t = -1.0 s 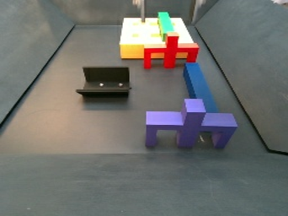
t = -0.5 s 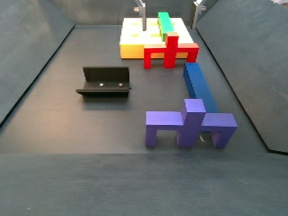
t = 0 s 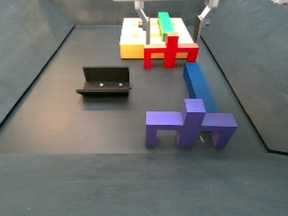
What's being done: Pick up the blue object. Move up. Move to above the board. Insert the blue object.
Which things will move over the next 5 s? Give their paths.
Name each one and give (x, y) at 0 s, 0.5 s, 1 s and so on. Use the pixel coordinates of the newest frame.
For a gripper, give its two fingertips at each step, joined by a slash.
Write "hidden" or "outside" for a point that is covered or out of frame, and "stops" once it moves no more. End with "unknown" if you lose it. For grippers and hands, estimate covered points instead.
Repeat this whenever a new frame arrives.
long blue block: (201, 92) (201, 92) (201, 92) (201, 92) (201, 92) (201, 92) (202, 92) (204, 92) (206, 92) (206, 92) (214, 70)
gripper: (149, 41)/(193, 40) (173, 64)/(210, 64) (185, 76)/(219, 77) (189, 89)/(221, 90) (187, 90)/(219, 92) (186, 87)/(218, 90) (192, 89)/(212, 91) (197, 90)/(212, 91) (195, 90)/(209, 91) (195, 90)/(209, 91) (199, 74)/(215, 75)

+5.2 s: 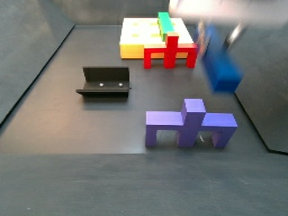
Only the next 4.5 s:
long blue block: (218, 59) hidden hidden hidden hidden hidden hidden (145, 10) (145, 17) (145, 23)
gripper: (203, 54)/(220, 55) outside outside outside outside outside outside (138, 7)/(149, 7) (136, 21)/(146, 21) (138, 23)/(148, 23)

